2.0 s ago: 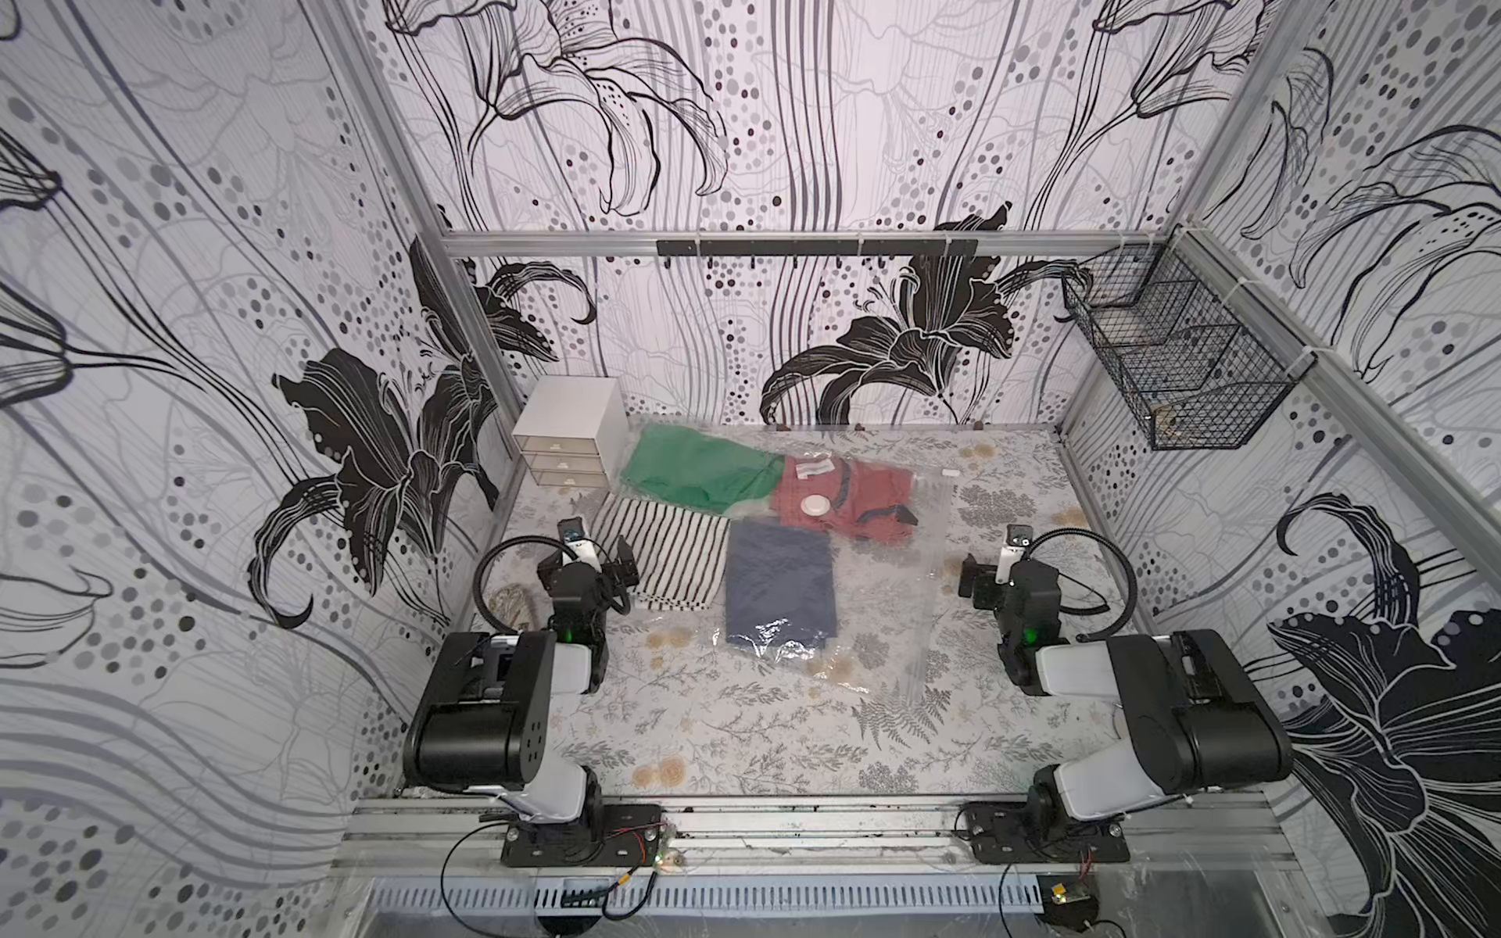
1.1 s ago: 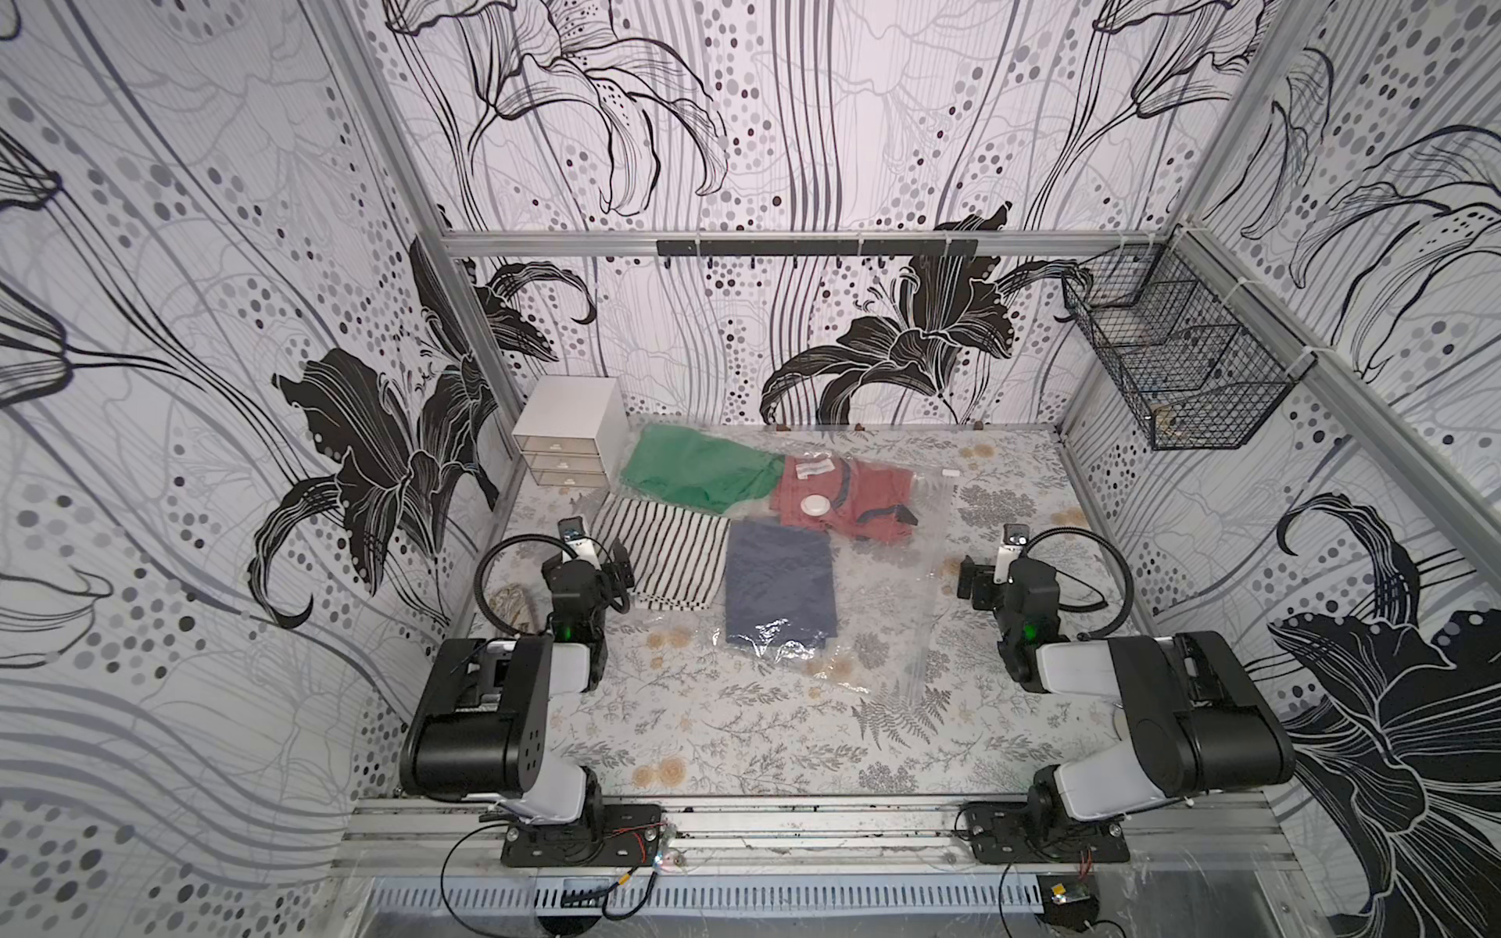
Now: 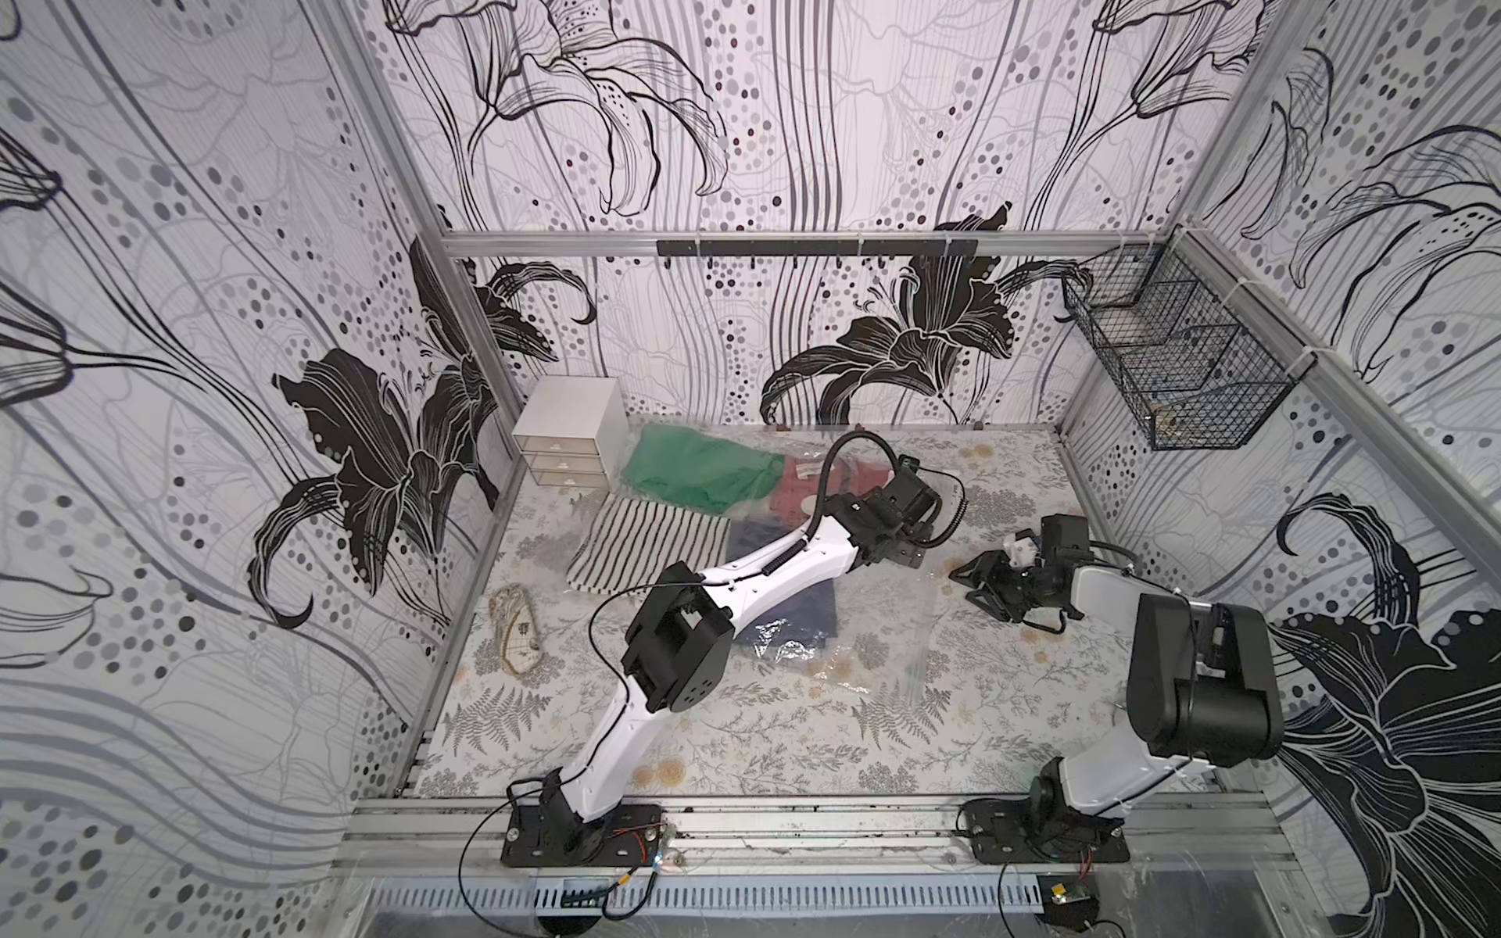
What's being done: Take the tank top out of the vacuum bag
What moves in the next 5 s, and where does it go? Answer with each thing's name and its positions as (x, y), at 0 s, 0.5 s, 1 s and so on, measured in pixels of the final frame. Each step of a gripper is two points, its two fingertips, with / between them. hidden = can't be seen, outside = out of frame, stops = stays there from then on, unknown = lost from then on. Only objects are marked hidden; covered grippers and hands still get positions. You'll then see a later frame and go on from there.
left gripper: (905, 556)/(922, 544) (882, 570)/(898, 558) (882, 567)/(898, 556) (909, 567)/(923, 553) (968, 573)/(977, 554) (976, 573)/(984, 557) (976, 570)/(980, 560) (952, 565)/(954, 558) stops
right gripper: (950, 572)/(966, 596) (922, 579)/(933, 596) (926, 567)/(931, 575) (934, 563)/(938, 568) (960, 558)/(962, 565) (964, 558)/(966, 566) (964, 558)/(966, 567) (983, 521)/(999, 551) (952, 558)/(962, 584) (933, 537)/(938, 560) (917, 519)/(920, 541)

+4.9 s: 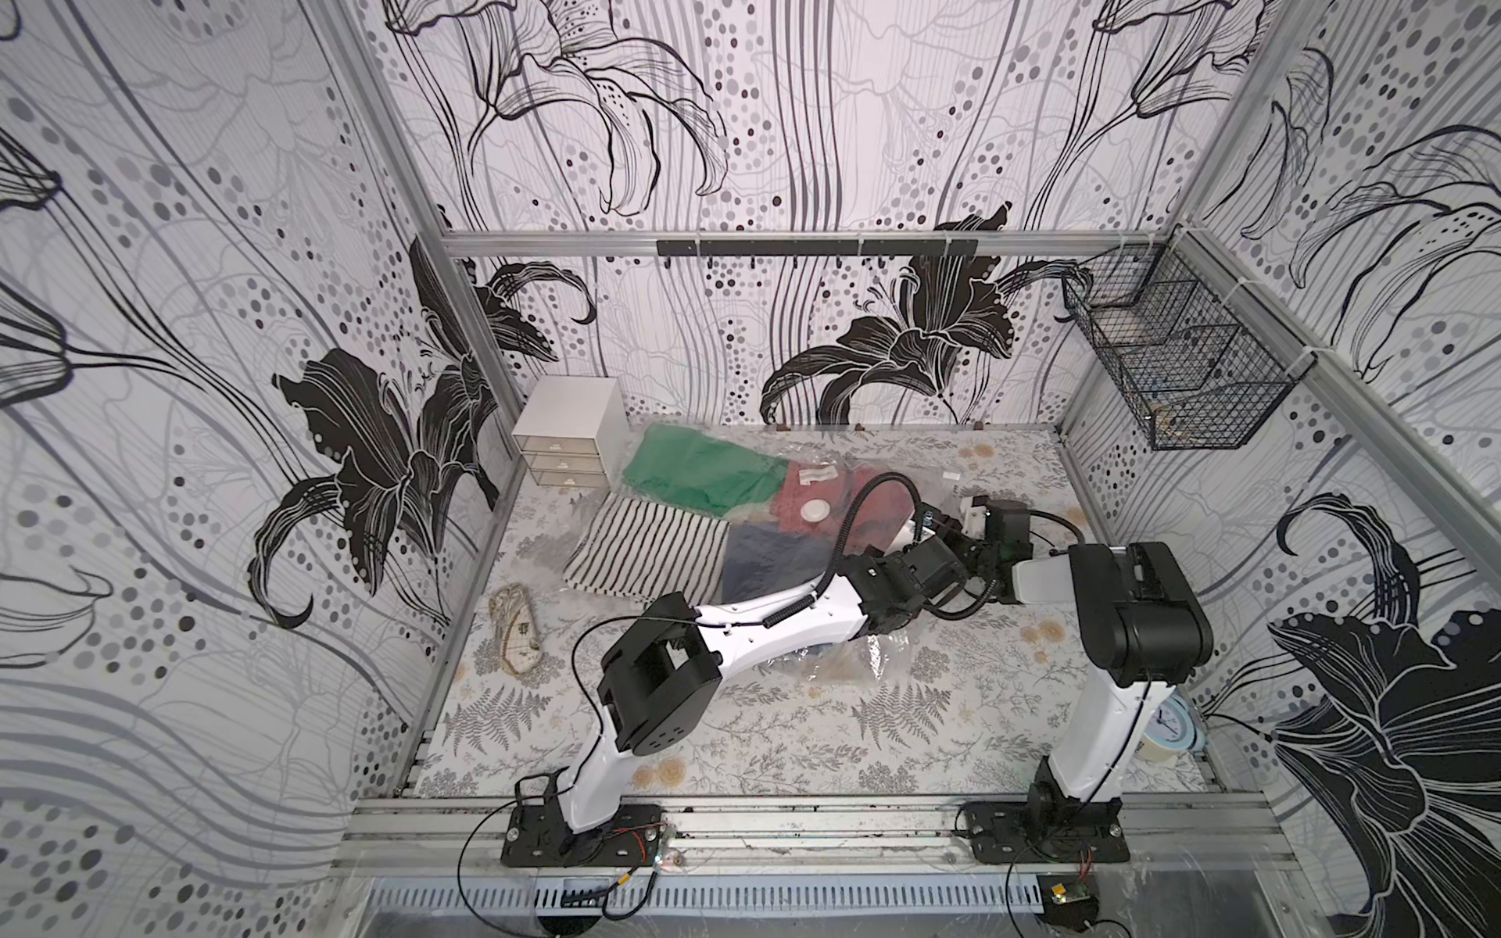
red tank top: (844, 502) (841, 502) (840, 502) (855, 513) (871, 525) (930, 555) (987, 577) (1021, 567) (1019, 529) (991, 488) (975, 467)
left gripper: (947, 570)/(950, 563) (947, 571)/(950, 564) (945, 572)/(948, 565) (939, 568)/(941, 561) (932, 563)/(934, 556) (926, 561)/(928, 554) (919, 562)/(921, 555) (912, 561)/(914, 554) (896, 565)/(898, 558) stops
right gripper: (919, 518)/(922, 542) (909, 520)/(913, 536) (903, 523)/(906, 530) (921, 530)/(923, 537) (939, 537)/(942, 544) (986, 556)/(988, 563) (1034, 564)/(1036, 571) (1055, 547)/(1057, 554) (1046, 501)/(1049, 508) (1013, 457)/(1015, 464) (996, 437)/(999, 445)

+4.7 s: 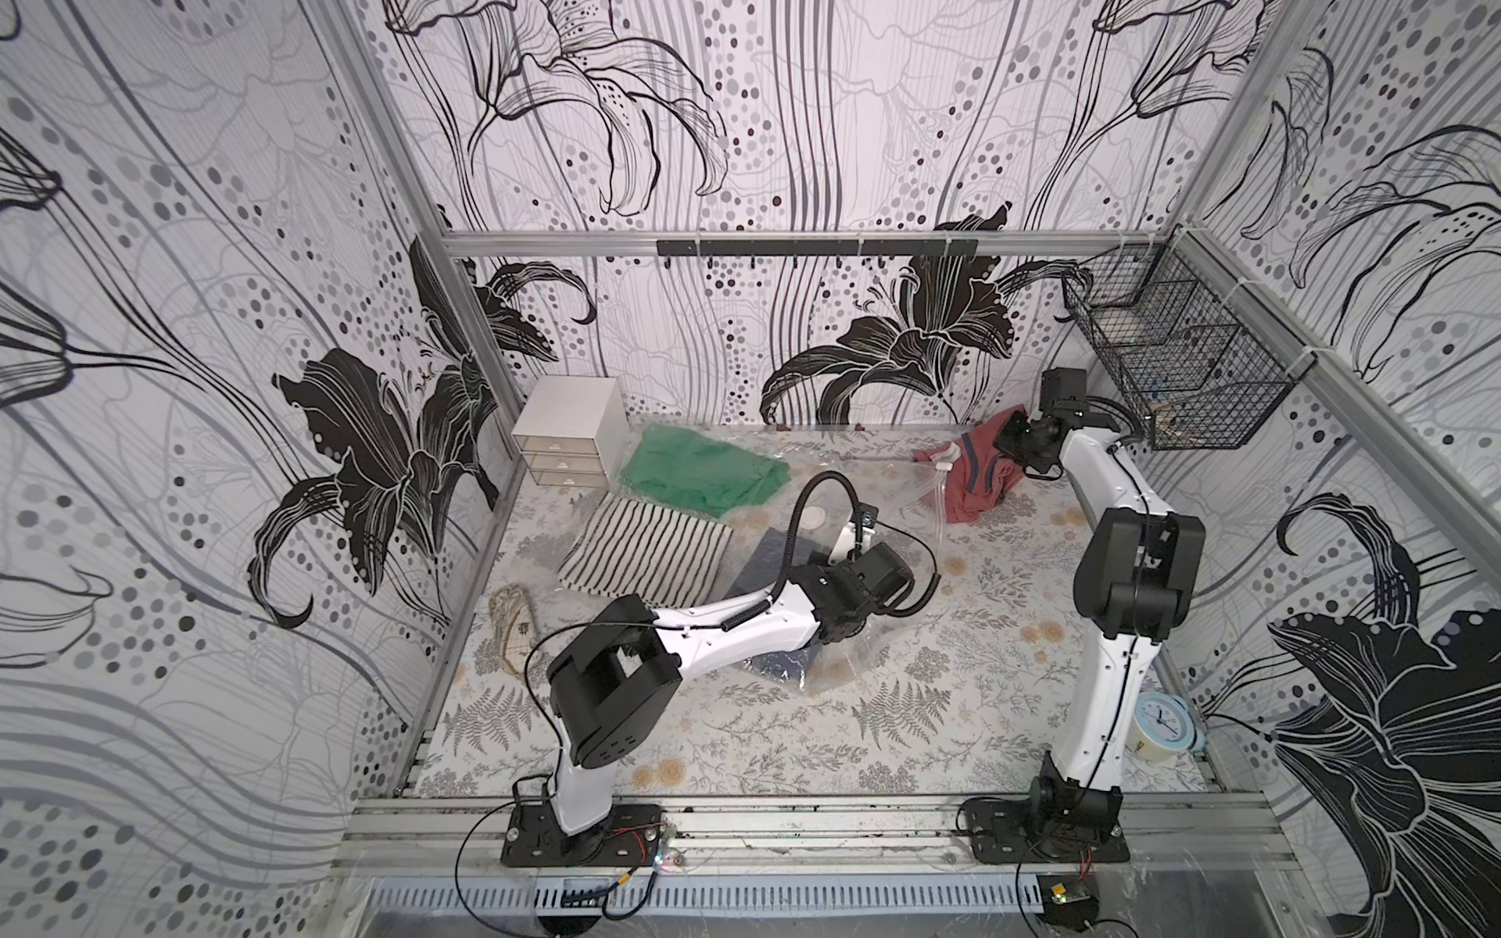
left gripper: (896, 567)/(898, 560) (899, 569)/(901, 562) (901, 570)/(904, 563) (905, 570)/(908, 563) (908, 570)/(910, 563) (910, 570)/(912, 563) (910, 570)/(912, 563) (910, 571)/(912, 564) (912, 573)/(915, 566) (917, 578)/(919, 571) (924, 586)/(926, 579)
right gripper: (997, 436)/(999, 443) (995, 437)/(999, 446) (994, 436)/(1001, 447) (992, 424)/(1009, 441) (978, 455)/(992, 471) (969, 471)/(976, 478) (994, 471)/(1000, 478) (994, 443)/(1008, 457) (970, 485)/(988, 507) (936, 551)/(954, 578) (902, 563)/(911, 587)

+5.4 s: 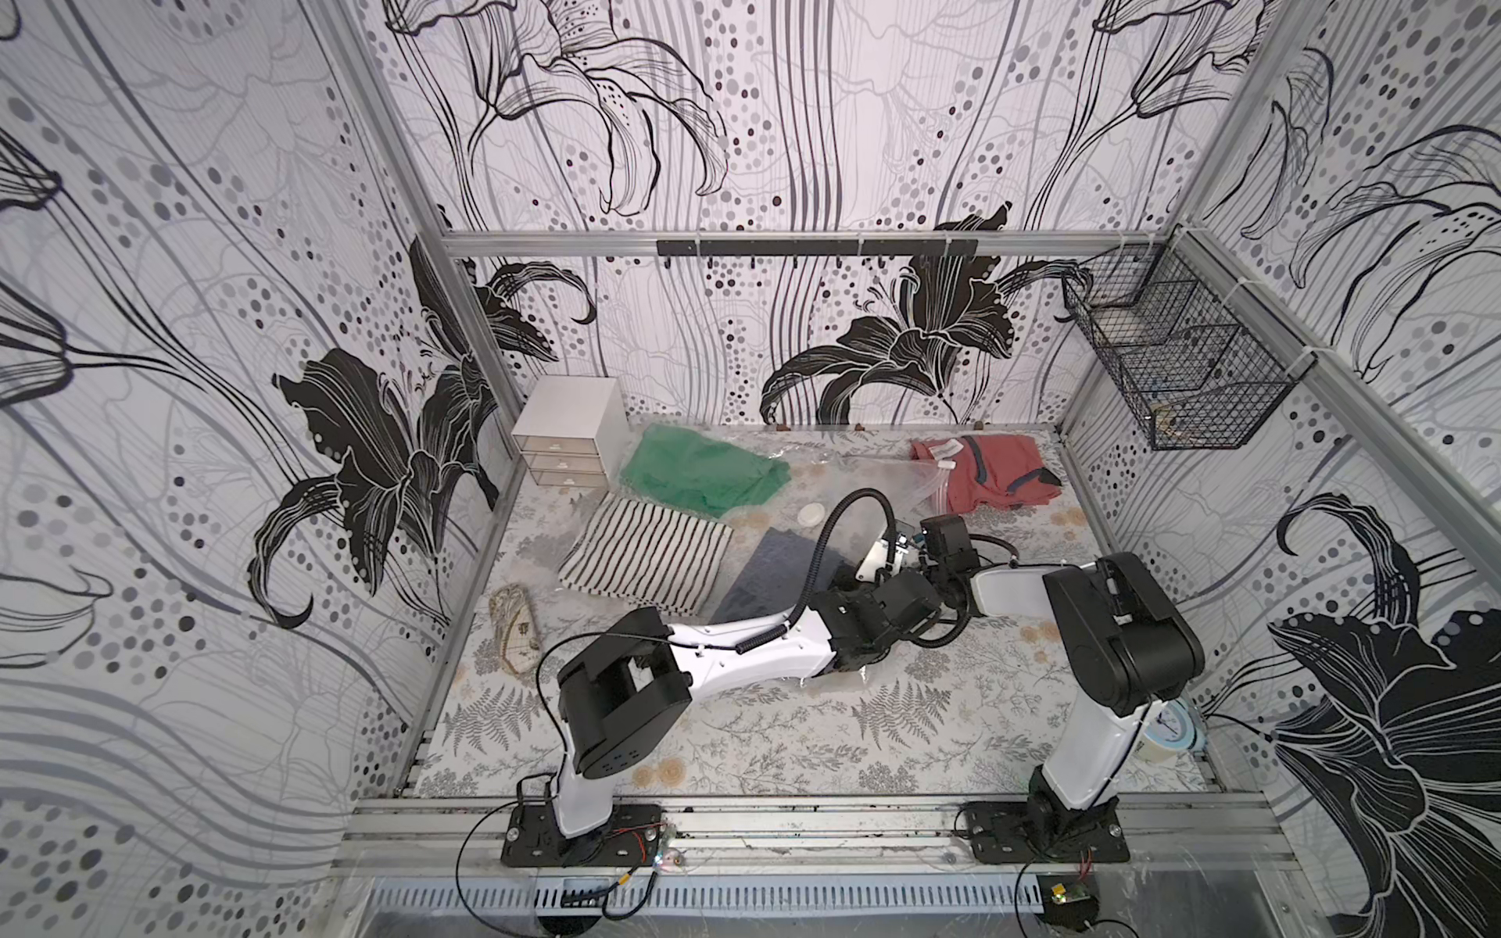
folded navy garment: (779, 600) (777, 599) (792, 598) (818, 598) (866, 596) (917, 596) (962, 602) (1018, 612) (1042, 609) (1035, 588) (1035, 576)
right gripper: (879, 565)/(889, 589) (869, 574)/(875, 585) (881, 580)/(885, 587) (907, 585)/(910, 592) (939, 598)/(941, 605) (972, 604)/(974, 611) (1009, 616)/(1012, 623) (1068, 627)/(1070, 634) (1092, 626)/(1094, 633) (1083, 608)/(1085, 615) (1084, 596)/(1086, 603)

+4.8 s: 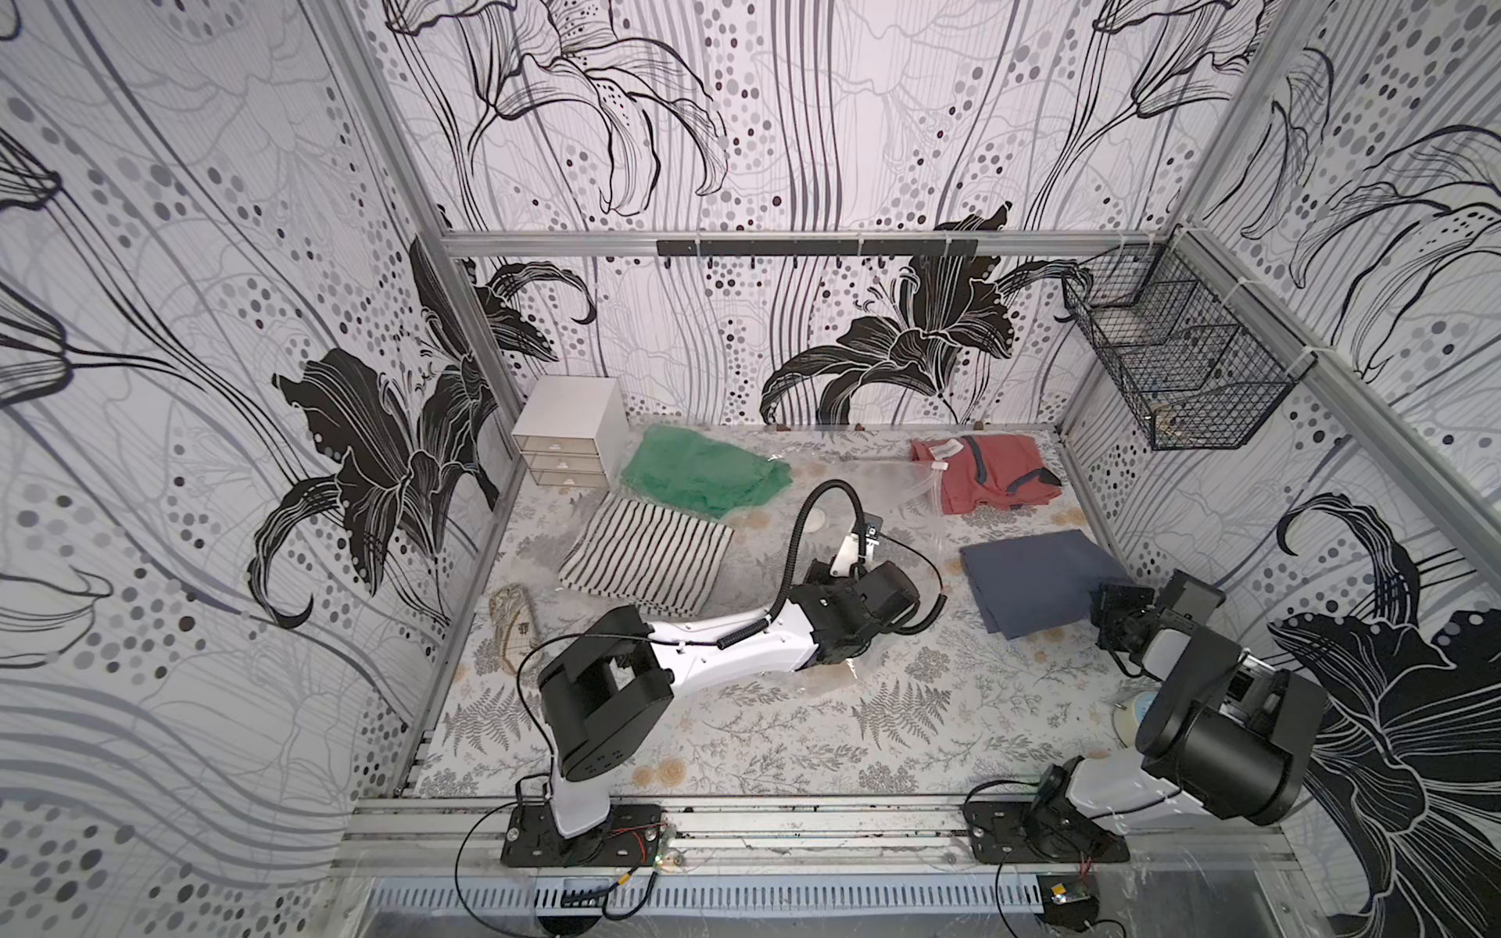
folded navy garment: (1044, 579) (1023, 572) (1019, 564) stops
left gripper: (903, 582)/(905, 575) (903, 582)/(905, 575) (903, 582)/(905, 575) (905, 582)/(907, 575) (905, 582)/(908, 575) (905, 582)/(908, 575) (908, 582)/(910, 575) (915, 589)/(918, 582) (923, 602)/(925, 594) (930, 614)/(933, 607) (935, 621)/(937, 614)
right gripper: (1093, 598)/(1095, 605) (1069, 593)/(1072, 600) (1064, 585)/(1066, 593) (1055, 578)/(1057, 587) (1068, 552)/(1078, 575) (997, 514)/(1013, 539) (898, 544)/(908, 570) (871, 532)/(878, 556) (834, 525)/(844, 548) (799, 515)/(812, 538) (791, 504)/(802, 530)

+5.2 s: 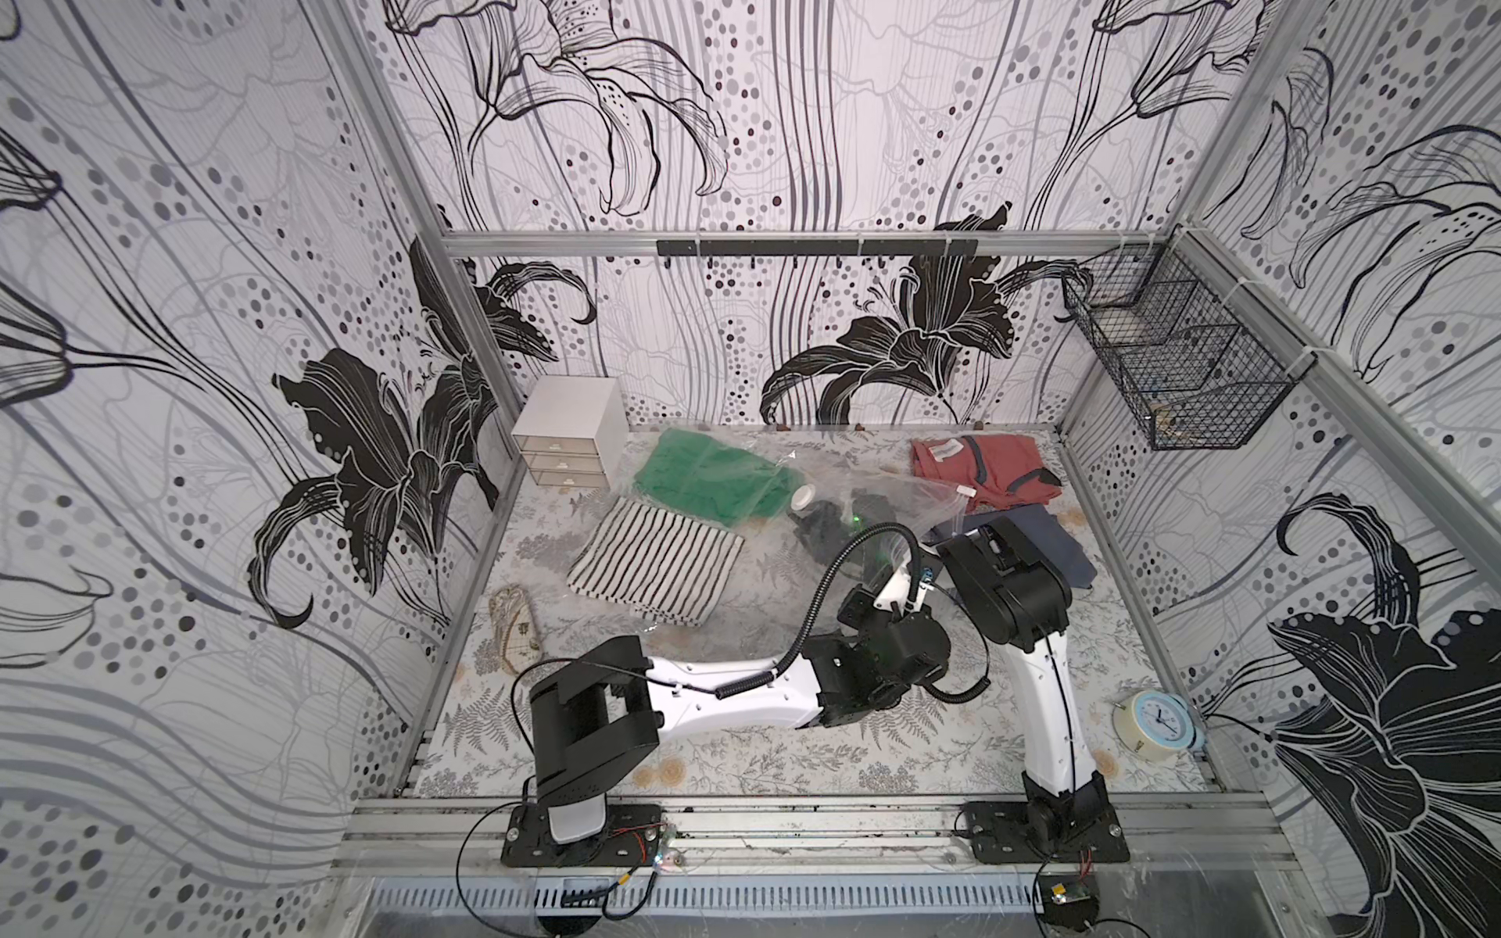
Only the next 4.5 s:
green garment: (715, 476) (713, 476) (710, 475) (707, 474) (704, 474) (712, 482) (736, 499) (766, 511) (772, 514) (783, 527)
striped garment: (657, 558) (659, 558) (659, 558) (659, 558) (657, 556) (660, 560) (670, 565) (684, 563) stops
left gripper: (936, 624)/(938, 617) (936, 628)/(938, 621) (936, 627)/(938, 620) (936, 626)/(938, 619) (914, 604)/(916, 597) (905, 598)/(908, 591) (906, 598)/(908, 591) (907, 598)/(910, 591) (900, 602)/(902, 595) (908, 610)/(910, 603)
right gripper: (790, 504)/(800, 530) (783, 497)/(793, 525) (773, 493)/(782, 518) (762, 489)/(771, 510) (763, 494)/(767, 504) (773, 507)/(775, 514) (797, 529)/(800, 536) (827, 543)/(829, 550) (833, 548)/(835, 555) (848, 566)/(850, 573)

